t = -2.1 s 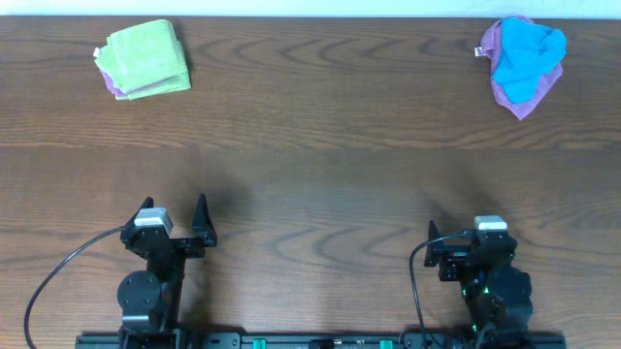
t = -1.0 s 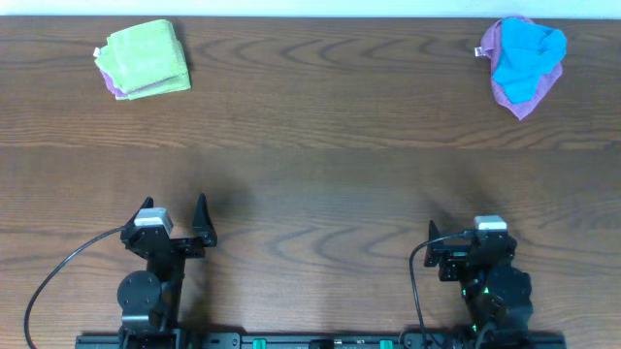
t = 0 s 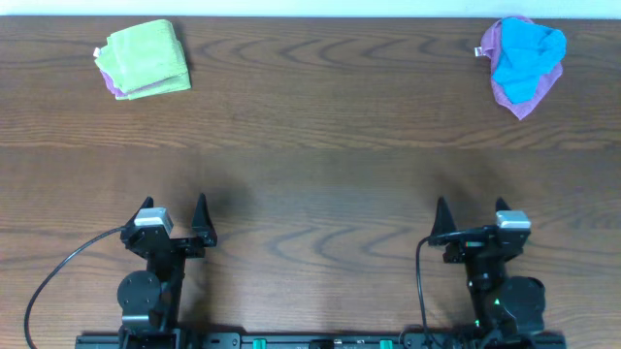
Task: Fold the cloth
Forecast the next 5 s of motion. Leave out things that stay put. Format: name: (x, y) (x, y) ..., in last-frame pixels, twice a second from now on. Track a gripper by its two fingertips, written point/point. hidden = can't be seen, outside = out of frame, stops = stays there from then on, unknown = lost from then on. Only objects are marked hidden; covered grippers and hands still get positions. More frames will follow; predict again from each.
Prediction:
blue cloth: (527, 57) (527, 57) (527, 57) (527, 57) (527, 57) (526, 57) (515, 59) (503, 60) (420, 92) (327, 151) (320, 186)
robot's right gripper: (443, 198)/(496, 198) (462, 129)/(513, 139) (489, 62)/(537, 69) (502, 48)/(548, 50) (504, 67)/(548, 64) (513, 62)/(550, 59) (535, 56)/(535, 56) (473, 59)/(473, 59) (377, 75)/(377, 75) (329, 143)/(329, 143) (308, 189)/(330, 151)

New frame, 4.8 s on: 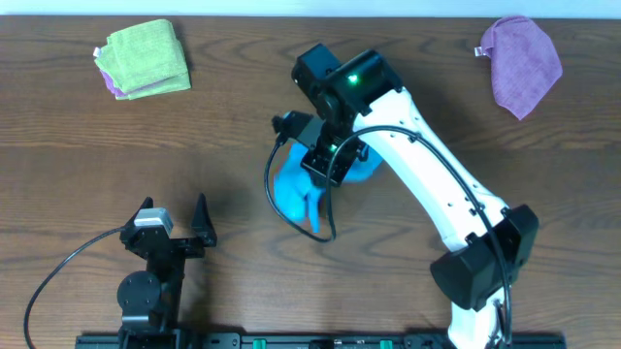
blue cloth: (321, 177) (319, 195) (318, 199) (318, 199) (318, 199) (318, 199) (318, 199) (317, 187) (320, 146) (324, 111) (324, 119)
robot's right gripper: (315, 190)/(322, 179) (321, 147)/(348, 112) (310, 149)/(333, 118) (293, 139)/(313, 105) (303, 136)/(321, 107) (302, 139)/(317, 115) (299, 139)/(313, 119) (306, 129)/(306, 129) (335, 57)/(335, 57) (344, 45)/(344, 45) (345, 32)/(345, 32)

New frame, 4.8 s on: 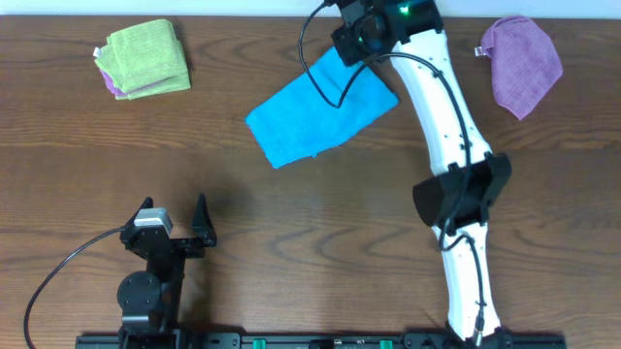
blue cloth: (323, 109) (324, 135) (326, 161) (286, 175) (252, 179) (282, 157) (312, 136) (336, 118) (338, 114) stops
robot's right gripper: (345, 43)/(345, 43) (351, 51)/(351, 51) (336, 98)/(336, 98) (282, 114)/(282, 114) (256, 135)/(256, 135) (320, 96)/(320, 96) (364, 30)/(364, 30) (354, 37)/(390, 24) (371, 118)/(395, 109) (359, 126)/(380, 123) (372, 124)/(388, 125)

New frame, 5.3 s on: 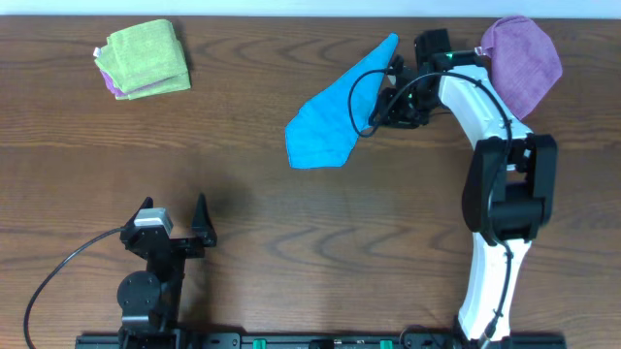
blue cloth: (339, 111) (339, 111) (339, 111) (334, 115) (346, 134) (369, 163) (379, 175) stops
robot's left gripper: (154, 194)/(203, 195) (154, 194)/(203, 195) (154, 194)/(203, 195) (154, 194)/(203, 195) (154, 194)/(203, 195) (154, 194)/(203, 195) (154, 193)/(203, 194) (150, 192)/(200, 192) (192, 190)/(235, 209) (200, 184)/(241, 207) (244, 153)/(270, 171)
robot's right gripper: (370, 122)/(383, 124) (367, 122)/(379, 125) (367, 120)/(376, 122) (363, 125)/(363, 125) (386, 158)/(386, 158) (407, 133)/(407, 133) (412, 145)/(412, 145) stops

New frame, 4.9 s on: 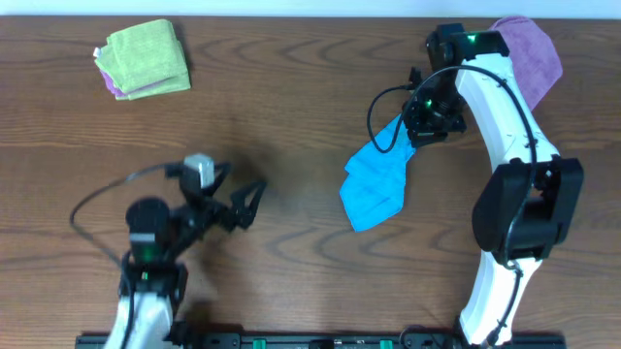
blue cloth: (379, 175) (381, 173) (381, 172) (381, 172) (381, 172) (381, 172) (381, 172) (380, 169) (379, 166) (376, 155) (360, 140)
robot's left gripper: (233, 163)/(263, 182) (285, 135)/(300, 146) (313, 158)/(323, 161) (328, 169)/(337, 172) (331, 169)/(339, 171) (352, 179)/(360, 183) (351, 175)/(363, 180) (347, 168)/(364, 173) (344, 162)/(365, 170) (327, 147)/(352, 156) (291, 131)/(322, 145)
robot's right gripper: (414, 145)/(414, 145) (412, 138)/(412, 138) (411, 135)/(411, 135) stops

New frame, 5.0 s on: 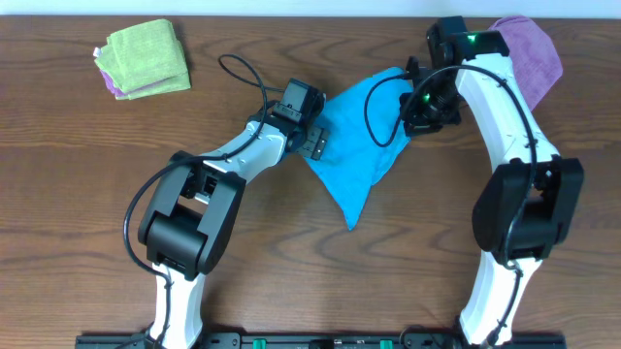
blue cloth: (360, 140) (350, 141) (343, 152) stops
robot's left gripper: (291, 131)/(322, 145) (271, 112)/(302, 130) (264, 103)/(296, 125) (277, 99)/(297, 111) (285, 125)/(300, 131) (259, 201)/(287, 203) (253, 219)/(279, 211) (270, 205)/(293, 197) (282, 210)/(301, 201) stops
robot's right gripper: (407, 134)/(407, 134) (424, 158)/(424, 158) (421, 169)/(469, 163) (415, 136)/(452, 132) (450, 106)/(493, 106) (433, 176)/(475, 172) (408, 184)/(432, 188) (409, 188)/(432, 193) (408, 190)/(427, 197) (394, 189)/(407, 195) (394, 193)/(408, 201)

